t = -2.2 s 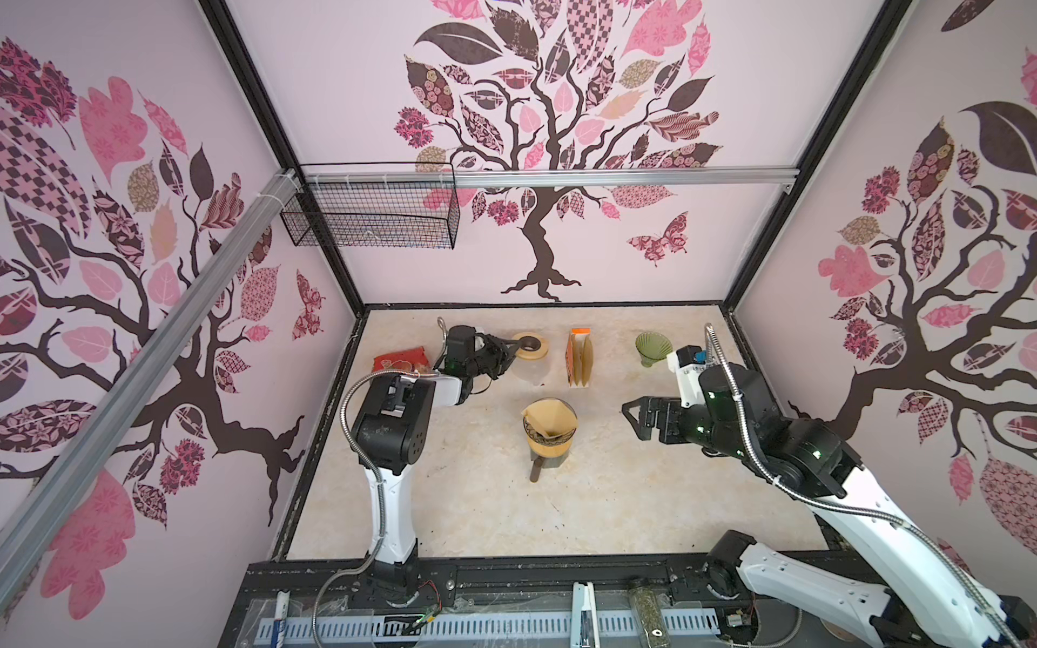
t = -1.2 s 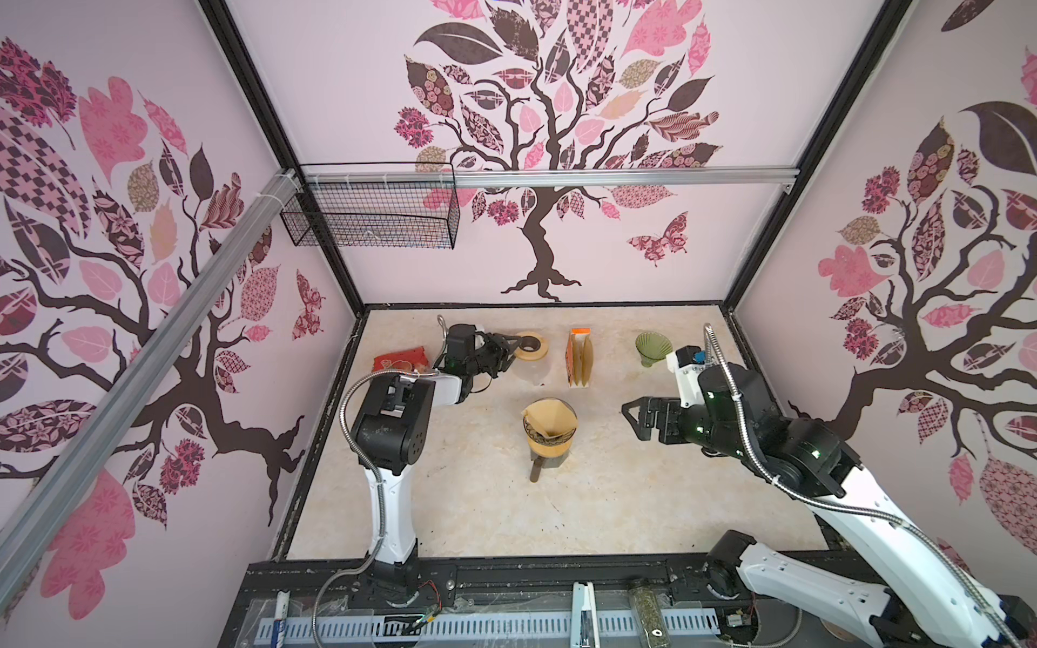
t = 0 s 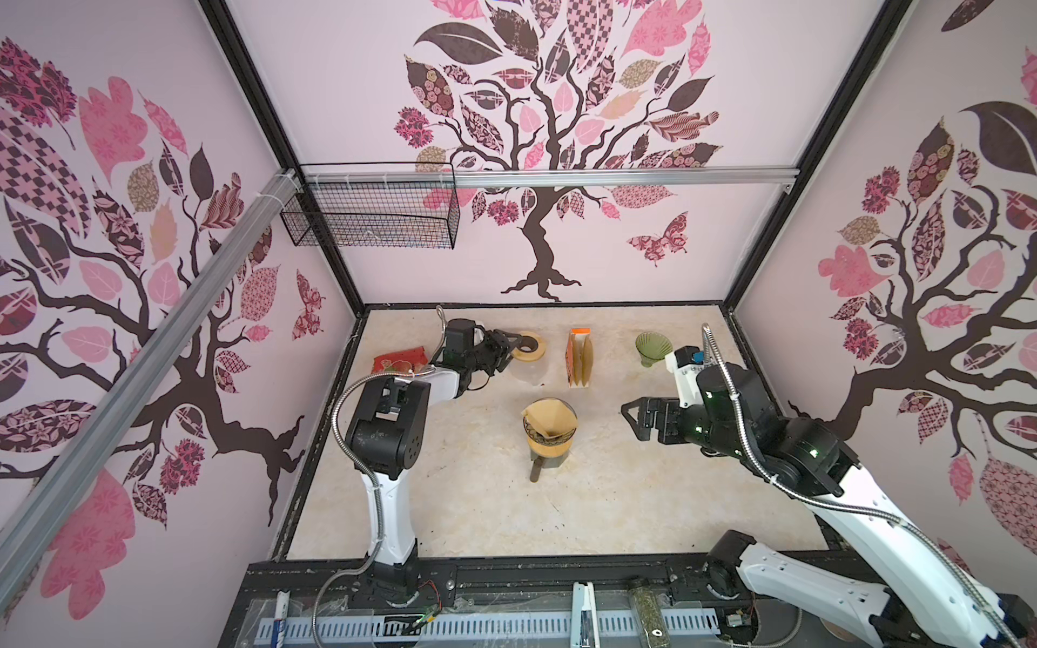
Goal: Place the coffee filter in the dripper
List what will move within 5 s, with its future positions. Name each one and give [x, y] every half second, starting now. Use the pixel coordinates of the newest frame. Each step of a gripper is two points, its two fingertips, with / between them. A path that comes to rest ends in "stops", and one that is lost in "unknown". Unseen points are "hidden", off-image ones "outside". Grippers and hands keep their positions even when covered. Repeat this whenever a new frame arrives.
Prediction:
robot's left gripper: [514, 350]/[520, 337] [513, 350]/[520, 336] [509, 350]/[517, 335] [504, 350]/[513, 335] [500, 350]/[510, 334] [492, 344]/[501, 328] [486, 335]/[494, 318] [467, 347]/[488, 327] [471, 379]/[504, 368] [459, 393]/[495, 384] [448, 405]/[484, 395]
robot's right gripper: [622, 409]/[662, 408] [622, 409]/[662, 408] [622, 409]/[662, 408] [621, 409]/[662, 408] [621, 409]/[661, 408] [619, 410]/[659, 408] [618, 411]/[658, 409] [616, 408]/[657, 408] [597, 364]/[640, 370] [625, 319]/[657, 342] [653, 319]/[680, 348]

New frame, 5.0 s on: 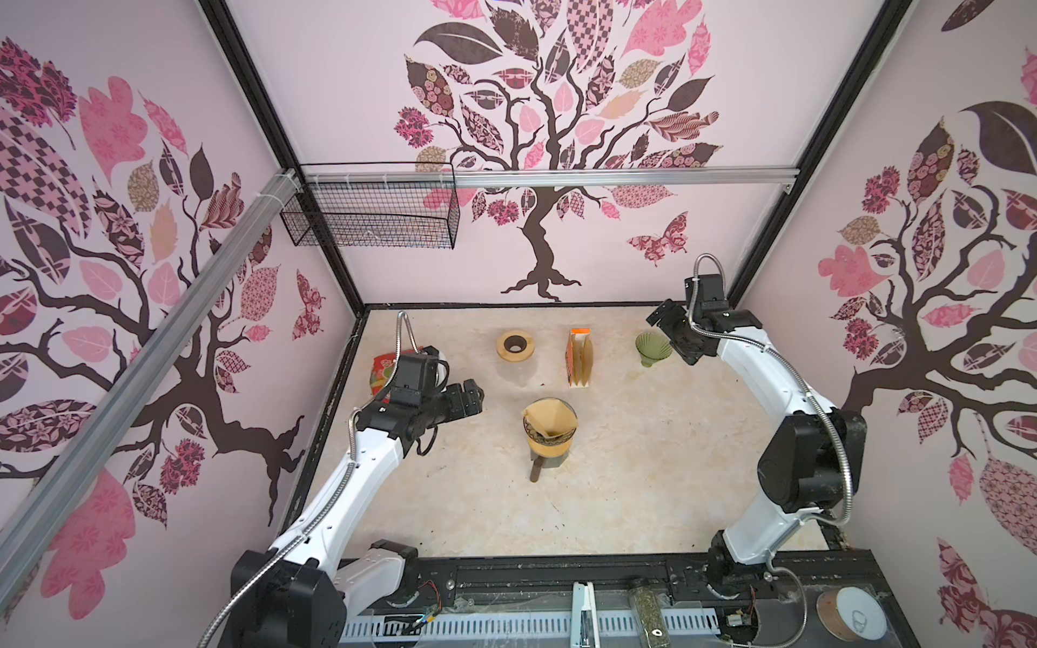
green dripper: [653, 348] [653, 348] [653, 348] [652, 348] [650, 347] [649, 347] [652, 342] [658, 307] [655, 284] [606, 282] [545, 298]
robot's left gripper: [446, 405]/[483, 394] [447, 415]/[485, 410] [451, 408]/[489, 404] [453, 408]/[490, 404] [453, 408]/[490, 404] [453, 408]/[491, 404] [453, 409]/[491, 405] [455, 410]/[492, 406] [457, 417]/[494, 413] [452, 405]/[491, 401] [444, 404]/[484, 403]
robot's right gripper: [652, 319]/[679, 348] [655, 327]/[681, 355] [663, 342]/[679, 360] [662, 351]/[669, 360] [662, 356]/[665, 360] [662, 356]/[663, 358] [666, 352]/[667, 353] [672, 315]/[673, 317] [669, 290]/[670, 291] [632, 287]/[633, 288] [557, 304]/[558, 305]

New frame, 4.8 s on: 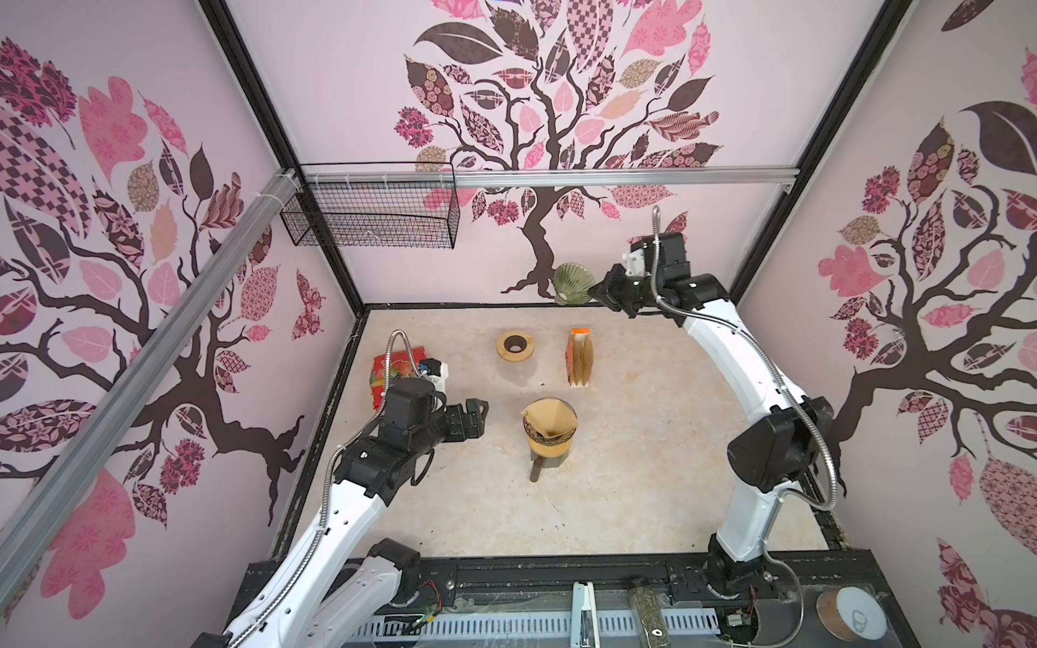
wooden ring holder on a glass cup: [515, 350] [515, 350] [515, 350] [515, 350] [515, 350] [516, 351] [518, 358] [526, 368] stops
green dripper: [572, 283] [524, 310] [522, 322] [520, 329] [518, 331] [517, 336] [522, 343] [528, 354] stops
robot's left gripper: [448, 409]/[488, 406] [441, 407]/[482, 405] [447, 405]/[489, 403] [449, 406]/[490, 405] [450, 405]/[491, 404] [450, 405]/[492, 403] [462, 390]/[502, 385] [462, 387]/[498, 373] [477, 382]/[505, 368] [486, 371]/[511, 356] [487, 370]/[512, 356]
robot's right gripper: [588, 291]/[590, 293] [539, 316]/[541, 317] [537, 325]/[539, 326] [535, 330]/[536, 331] [533, 333]/[535, 334] [533, 336]/[534, 337] [538, 345]/[539, 345] [546, 355]/[547, 356] [546, 351]/[548, 352] stops

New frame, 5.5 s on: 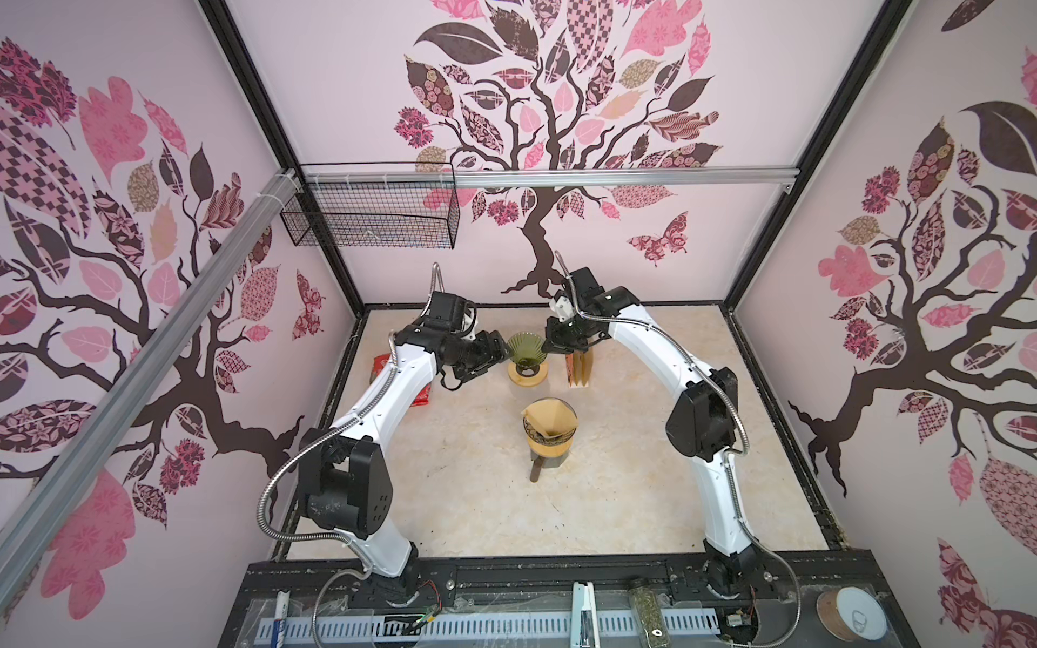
robot's left gripper: [487, 368]/[512, 354] [487, 368]/[513, 353] [492, 369]/[516, 353] [503, 363]/[516, 354] [508, 354]/[516, 348] [512, 354]/[518, 350] stops

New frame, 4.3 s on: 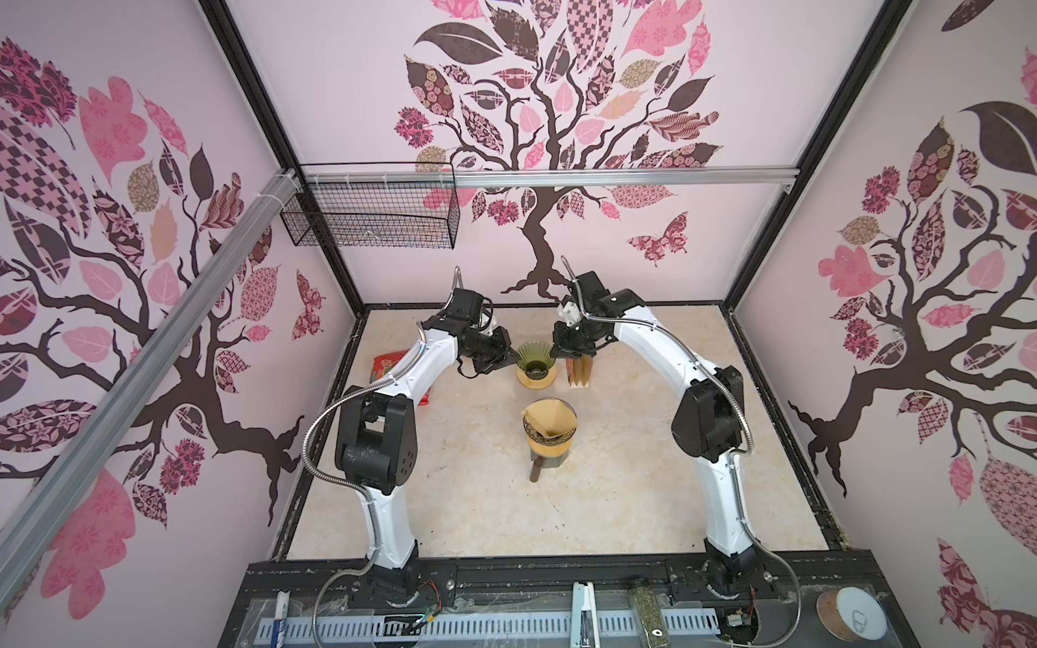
robot's left gripper: [516, 359]/[518, 358] [517, 360]/[518, 359] [516, 362]/[517, 362] [511, 362]/[512, 362] [509, 362]/[511, 361] [512, 361]/[514, 360] [510, 363]/[514, 360] [506, 362]/[513, 356] [492, 358]/[507, 349] [480, 386]/[510, 369] [475, 389]/[506, 372]
robot's right gripper: [550, 356]/[551, 356] [549, 357]/[550, 357] [548, 357]/[549, 357] [544, 357]/[545, 358] [542, 357]/[543, 357] [544, 357]/[545, 357] [545, 356]/[547, 357] [540, 343]/[548, 346] [552, 337]/[562, 340] [577, 332]/[589, 333] [575, 330]/[583, 330]

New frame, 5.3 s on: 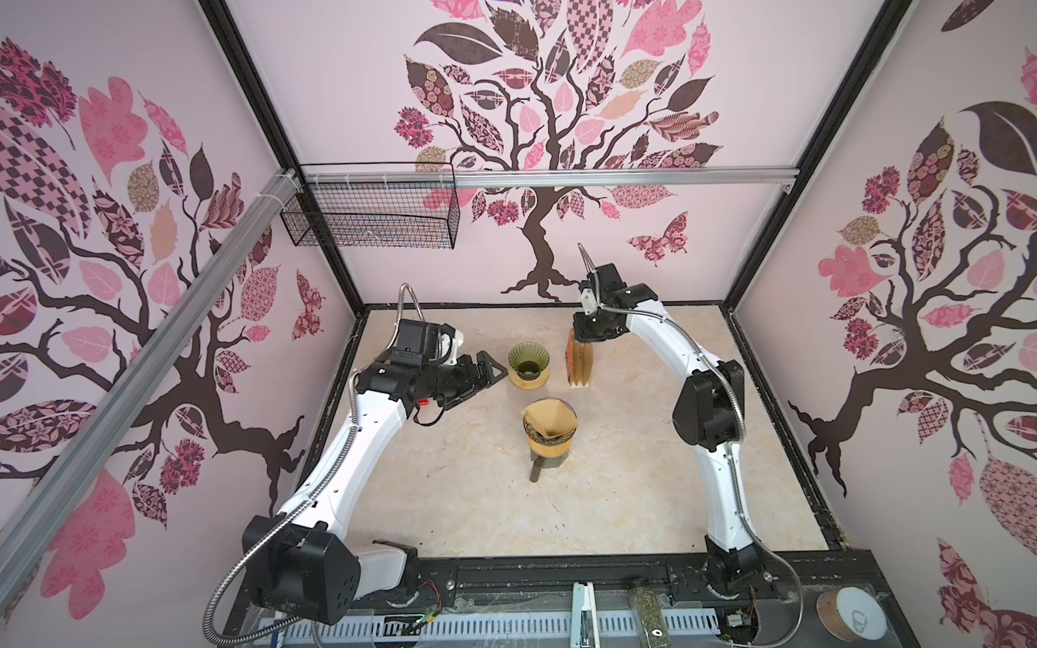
brown paper coffee filter: [577, 358] [577, 358] [577, 358] [577, 358] [576, 359] [575, 358] [574, 356] [574, 352] [576, 343] [578, 329] [577, 321]
robot's right gripper: [575, 337]/[581, 336] [576, 342]/[580, 341] [573, 346]/[578, 346] [574, 347]/[575, 347] [576, 356]/[577, 356] [577, 350]/[578, 350] [578, 349]/[579, 349] [579, 333]/[580, 333] [581, 324]/[582, 324] [585, 306]/[586, 306] [574, 310]/[574, 310]

